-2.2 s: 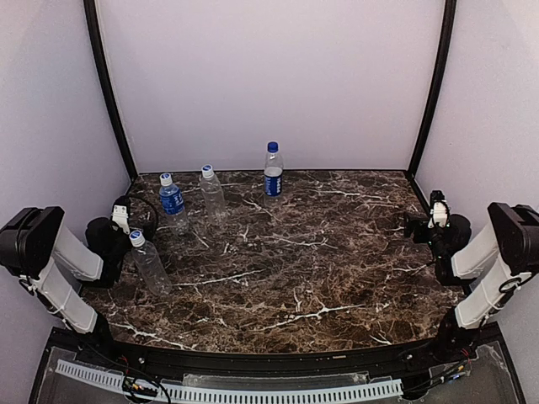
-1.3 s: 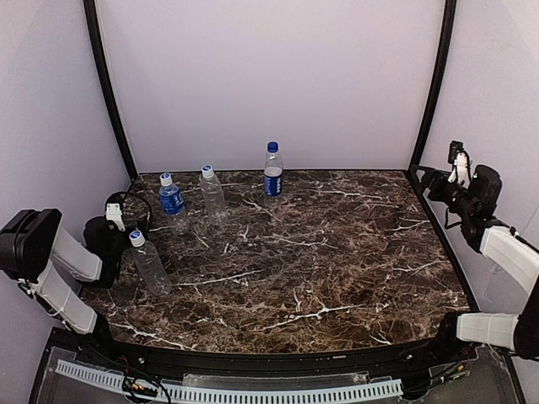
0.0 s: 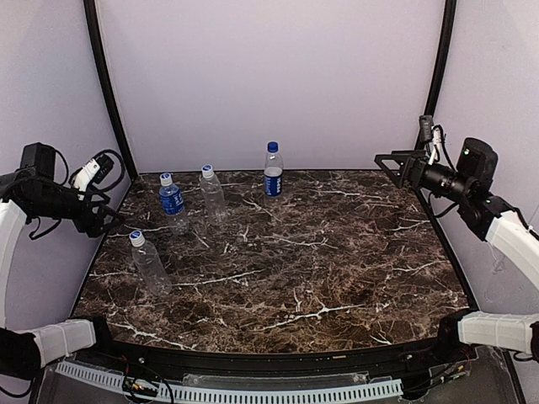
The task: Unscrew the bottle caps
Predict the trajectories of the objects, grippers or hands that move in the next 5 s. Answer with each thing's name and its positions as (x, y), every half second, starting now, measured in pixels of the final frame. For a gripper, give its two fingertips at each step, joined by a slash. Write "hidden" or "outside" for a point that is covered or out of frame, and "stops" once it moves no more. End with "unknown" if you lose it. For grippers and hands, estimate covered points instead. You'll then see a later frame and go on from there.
clear unlabeled plastic bottle: (151, 265) (151, 265) (150, 265) (205, 259) (257, 255) (270, 255) stops
white bottle cap with blue top: (136, 237) (136, 237) (137, 237) (200, 230) (257, 224) (271, 224) (267, 225) (267, 225) (267, 225) hidden hidden
robot's left gripper: (110, 201)/(124, 220) (135, 228)/(143, 248) (139, 234)/(143, 240) (202, 236)/(203, 245) (270, 223)/(271, 232) (279, 224)/(281, 233) (272, 225)/(274, 237) (268, 221)/(273, 248) (214, 206)/(229, 239) (198, 241)/(218, 268) (205, 245)/(223, 272)
robot's right gripper: (376, 159)/(391, 154) (339, 174)/(354, 165) (330, 177)/(347, 166) (325, 182)/(343, 170) (326, 197)/(344, 179) (325, 223)/(340, 202) (318, 224)/(333, 206) (314, 224)/(328, 207) (287, 211)/(307, 194) (249, 221)/(275, 207) (257, 228)/(276, 217)

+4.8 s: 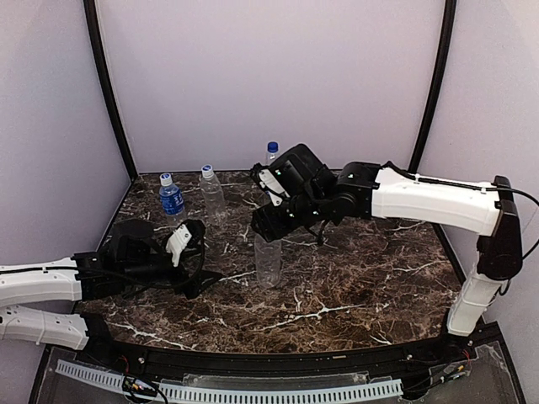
clear unlabeled plastic bottle: (268, 256) (265, 256) (237, 245) (217, 246) (208, 236) (200, 222) (199, 223) (199, 244) (200, 248) (201, 235) (202, 226)
white bottle cap with blue top: hidden hidden (243, 202) (238, 207) (238, 213) (235, 211) (235, 213) (237, 236) (237, 239) (236, 225) (235, 215)
robot's left gripper: (203, 248)/(221, 275) (206, 244)/(223, 272) (215, 237)/(229, 271) (219, 238)/(228, 263) (212, 229)/(219, 248) (199, 205)/(207, 224) (199, 207)/(205, 226) (202, 215)/(208, 233) (213, 277)/(211, 296) (211, 243)/(215, 262) (200, 211)/(207, 228)
robot's right gripper: (253, 227)/(275, 215) (262, 226)/(270, 221) (239, 207)/(247, 202) (227, 209)/(232, 205) (238, 193)/(257, 188) (236, 206)/(253, 206) (233, 213)/(243, 214) (233, 219)/(240, 217) (240, 277)/(238, 262) (240, 216)/(259, 186) (238, 207)/(258, 208)

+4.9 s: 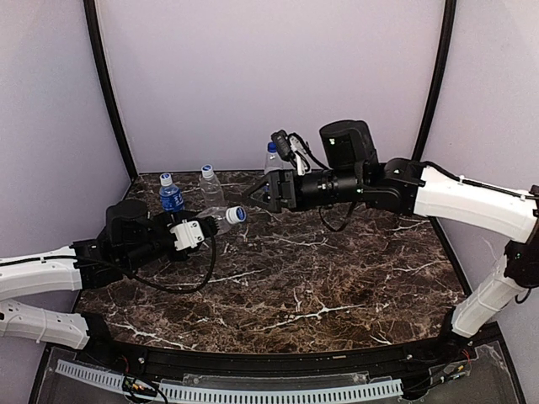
clear unlabeled plastic bottle: (202, 226) (200, 226) (200, 230) (200, 270) (199, 256) (200, 226) (199, 228) (198, 235) (199, 265) (199, 269) (197, 249)
white bottle cap with blue top: (236, 215) (234, 216) (235, 221) (240, 269) (238, 246) (234, 213) (233, 215) (234, 224) hidden hidden (232, 226)
robot's left gripper: (201, 212)/(208, 230) (200, 210)/(207, 228) (204, 218)/(209, 236) (214, 269)/(212, 288) (211, 248)/(213, 265) (201, 215)/(207, 230) (201, 216)/(206, 229) (203, 222)/(208, 235) (212, 270)/(212, 284) (211, 271)/(210, 284) (204, 230)/(207, 242)
robot's right gripper: (243, 199)/(263, 199) (233, 216)/(245, 218) (234, 223)/(240, 222) (242, 280)/(241, 265) (235, 255)/(249, 211) (238, 213)/(257, 213) (230, 214)/(243, 216) (233, 221)/(240, 220) (242, 282)/(241, 269) (246, 290)/(239, 240) (236, 216)/(257, 204)

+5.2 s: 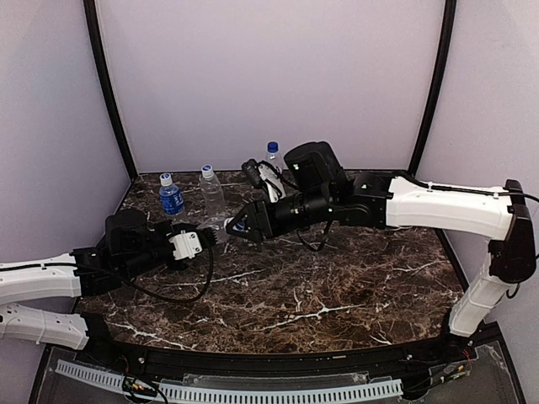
clear unlabeled plastic bottle: (196, 237) (196, 239) (196, 240) (199, 272) (199, 272) (199, 274) (200, 270) (200, 259) (200, 256) stops
white bottle cap with blue top: (232, 226) (232, 227) (232, 228) (237, 270) hidden (246, 259) (258, 244) (379, 259) (381, 260) stops
robot's left gripper: (202, 225)/(206, 236) (202, 226)/(206, 238) (202, 227)/(206, 238) (212, 263)/(212, 274) (212, 264)/(211, 276) (209, 268)/(208, 279) (208, 264)/(208, 275) (207, 254)/(209, 265) (206, 253)/(208, 264) stops
robot's right gripper: (228, 229)/(243, 226) (229, 227)/(241, 226) (232, 229)/(239, 228) (240, 279)/(241, 265) (244, 276)/(240, 263) (258, 273)/(254, 261) (307, 172)/(313, 162) (375, 249)/(382, 249) (377, 260)/(384, 260) (376, 262)/(393, 261) (302, 216)/(316, 195)

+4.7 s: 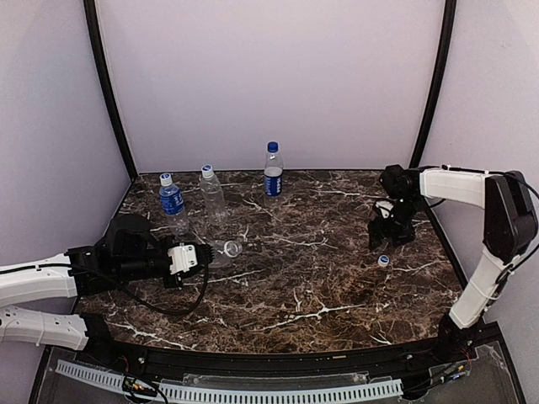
clear unlabeled plastic bottle: (200, 256) (205, 253) (209, 251) (213, 248) (230, 241) (307, 225) (334, 218) (361, 210) (376, 205) stops
robot's left gripper: (207, 252)/(209, 263) (213, 244)/(215, 256) (218, 244)/(220, 256) (218, 244)/(220, 256) (213, 225)/(223, 267) (206, 222)/(218, 264) (204, 220)/(217, 261) (203, 221)/(216, 262) (203, 221)/(216, 262) (197, 218)/(213, 257) (136, 198)/(165, 208)
robot's right gripper: (370, 248)/(392, 246) (280, 226)/(283, 191) (228, 246)/(230, 204) (223, 228)/(226, 210) (228, 217)/(231, 205) (319, 189)/(324, 184) (380, 168)/(389, 167) (377, 180)/(386, 179) (372, 182)/(390, 180) (366, 179)/(395, 174) (359, 139)/(385, 132)

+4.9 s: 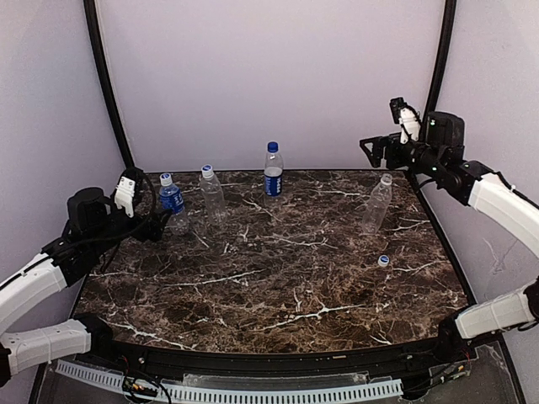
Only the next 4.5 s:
blue-labeled bottle with white cap: (174, 205) (174, 205) (175, 206) (176, 206) (171, 209) (182, 230) (202, 249) (208, 241) (207, 222) (203, 198)
robot's left gripper: (142, 197)/(171, 211) (135, 199)/(161, 207) (154, 181)/(173, 188) (165, 181)/(176, 186) (167, 182)/(174, 186) (177, 209)/(178, 221) (198, 214)/(197, 226) (197, 207)/(196, 224) (183, 188)/(197, 219) (201, 197)/(210, 225)
robot's right gripper: (361, 143)/(388, 137) (350, 141)/(372, 132) (350, 145)/(372, 135) (350, 151)/(372, 140) (349, 156)/(371, 144) (280, 192)/(289, 160) (202, 263)/(203, 228) (198, 247)/(200, 227) (203, 200)/(213, 186) (195, 189)/(205, 176)

